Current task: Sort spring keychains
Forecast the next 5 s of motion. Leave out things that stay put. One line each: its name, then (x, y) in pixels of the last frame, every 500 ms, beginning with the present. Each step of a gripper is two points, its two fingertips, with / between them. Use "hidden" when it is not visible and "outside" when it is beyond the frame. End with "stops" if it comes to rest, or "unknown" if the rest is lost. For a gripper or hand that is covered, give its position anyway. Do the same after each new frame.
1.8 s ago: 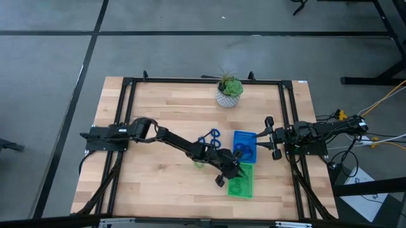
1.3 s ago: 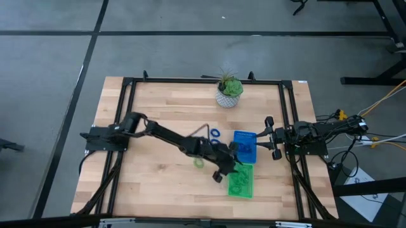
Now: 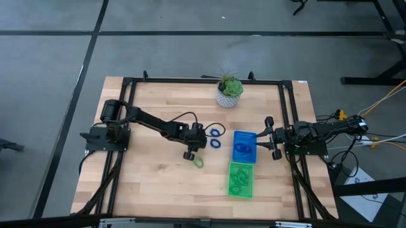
blue spring keychain: hidden hidden (208, 141) (221, 150) (232, 157) (236, 154) (239, 151) stops
left gripper: (201, 145)/(204, 137) (204, 144)/(206, 140) (209, 143)/(210, 141) (220, 153)/(221, 151) (230, 160)/(232, 158) (236, 156)/(238, 152) (241, 151)/(244, 146) (241, 146)/(244, 140) (230, 141)/(233, 135) (221, 138)/(223, 132) (217, 138)/(220, 131)

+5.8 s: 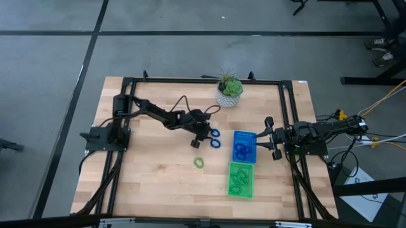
blue spring keychain: (215, 133) (215, 131) (214, 130) (217, 128) (223, 139) (229, 154) (231, 150) (231, 146) (231, 146) (231, 148) (230, 151)
left gripper: (212, 139)/(214, 131) (213, 135)/(214, 130) (213, 132)/(214, 129) (215, 130)/(215, 128) (220, 142)/(221, 140) (226, 157)/(227, 155) (228, 153)/(229, 151) (228, 149)/(229, 147) (228, 150)/(229, 148) (228, 152)/(229, 150) (227, 155)/(228, 153)

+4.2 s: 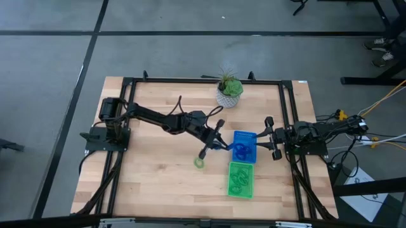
blue spring keychain: (231, 146) (230, 149) (230, 153) (232, 154) (236, 156) (237, 155) (239, 153) (239, 148) stops
left gripper: (228, 150)/(229, 148) (228, 153)/(228, 151) (226, 157)/(228, 155) (229, 157)/(230, 155) (234, 159)/(235, 157) (236, 157)/(237, 155) (237, 155)/(239, 153) (238, 150)/(240, 148) (239, 151)/(241, 145) (237, 152)/(240, 144) (234, 152)/(237, 145)

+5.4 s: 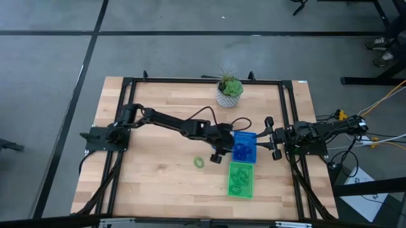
green spring keychain: (199, 163) (199, 163) (199, 163) (199, 163) (199, 163) (199, 163) (199, 162) (201, 160) (202, 159) (207, 157) (215, 162)
left gripper: (232, 153)/(235, 145) (217, 158)/(220, 150) (200, 160)/(204, 153) (188, 160)/(192, 153) (191, 164)/(195, 156) (194, 167)/(198, 159) (196, 169)/(200, 159) (198, 166)/(202, 158) (201, 161)/(202, 159) (206, 159)/(207, 157) (213, 164)/(214, 162)

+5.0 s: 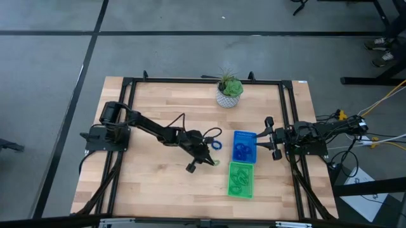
green spring keychain: (215, 163) (223, 166) (226, 169) (235, 176) (238, 177) stops
left gripper: (213, 165)/(214, 163) (220, 168)/(221, 167) (223, 172)/(225, 170) (232, 178)/(233, 176) (235, 179)/(236, 177) (236, 180)/(237, 178) (235, 180)/(237, 178) (237, 179)/(239, 175) (239, 174)/(242, 169) (234, 169)/(238, 161) (225, 161)/(228, 153)

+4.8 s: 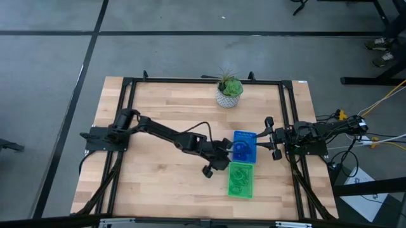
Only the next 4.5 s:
left gripper: (227, 165)/(231, 158) (221, 154)/(225, 146) (211, 149)/(213, 142) (207, 147)/(209, 143) (208, 149)/(211, 141) (218, 149)/(220, 142) (213, 149)/(216, 141) (216, 151)/(218, 144) stops

